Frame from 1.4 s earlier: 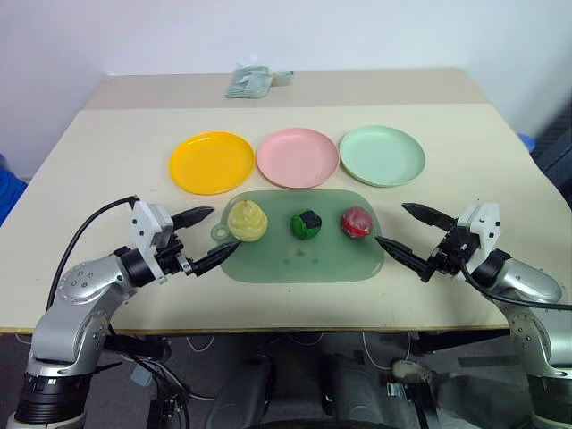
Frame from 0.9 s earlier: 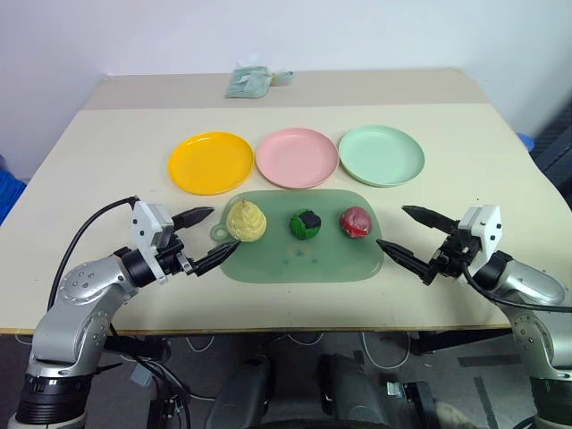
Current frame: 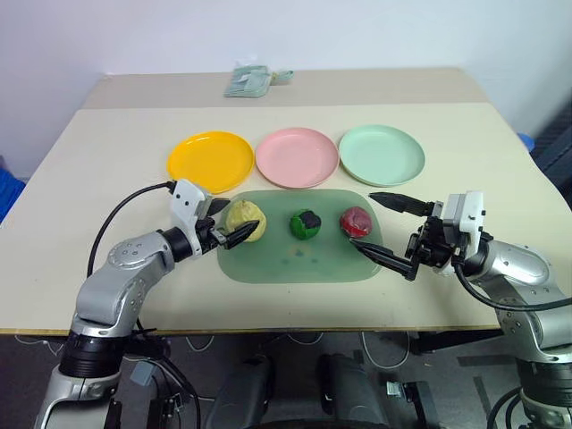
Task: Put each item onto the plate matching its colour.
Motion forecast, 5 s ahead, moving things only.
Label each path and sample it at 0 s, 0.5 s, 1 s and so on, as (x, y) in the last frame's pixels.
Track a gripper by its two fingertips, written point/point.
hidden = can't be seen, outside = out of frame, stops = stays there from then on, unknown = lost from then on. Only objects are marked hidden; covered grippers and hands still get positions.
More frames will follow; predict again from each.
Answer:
yellow pear: (247, 221) (213, 175) (213, 149) (210, 150) (204, 152) (208, 152) (207, 152) (200, 153) (190, 155) (195, 154) (199, 154)
green ball with black patch: (306, 224) (306, 224) (309, 224) (305, 224) (299, 223) (302, 223) (309, 214) (341, 177) (366, 147) (366, 153) (367, 158)
red round fruit: (356, 223) (357, 223) (360, 223) (356, 223) (349, 221) hidden hidden hidden (341, 219) (344, 220) (346, 220)
left gripper: (231, 200)/(260, 221) (199, 162)/(223, 168) (202, 138)/(222, 138) (198, 120)/(231, 120) (216, 162)/(243, 180) (224, 200)/(245, 231) (220, 226)/(237, 264) (220, 222)/(240, 259) (219, 221)/(241, 258) (222, 220)/(244, 257) (224, 219)/(244, 256)
right gripper: (368, 195)/(349, 240) (372, 189)/(346, 231) (371, 176)/(345, 218) (360, 173)/(335, 215) (322, 180)/(295, 218) (308, 195)/(289, 229) (315, 193)/(297, 220) (346, 162)/(330, 181) (369, 136)/(354, 149) (369, 159)/(350, 177) (363, 186)/(344, 206)

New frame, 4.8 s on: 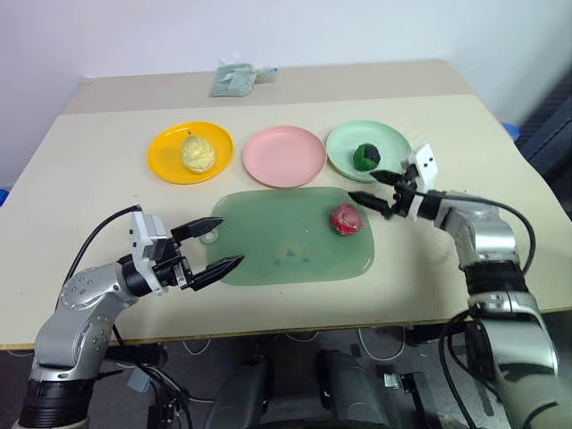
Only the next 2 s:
red round fruit: (346, 220) (348, 222) (333, 192) (311, 156) (308, 150)
left gripper: (224, 219)/(245, 256) (223, 221)/(243, 258) (219, 224)/(240, 260) (211, 223)/(236, 257) (203, 214)/(233, 244)
right gripper: (369, 173)/(348, 193) (356, 204)/(337, 224) (338, 180)/(314, 200) (313, 144)/(289, 160) (311, 108)/(283, 127)

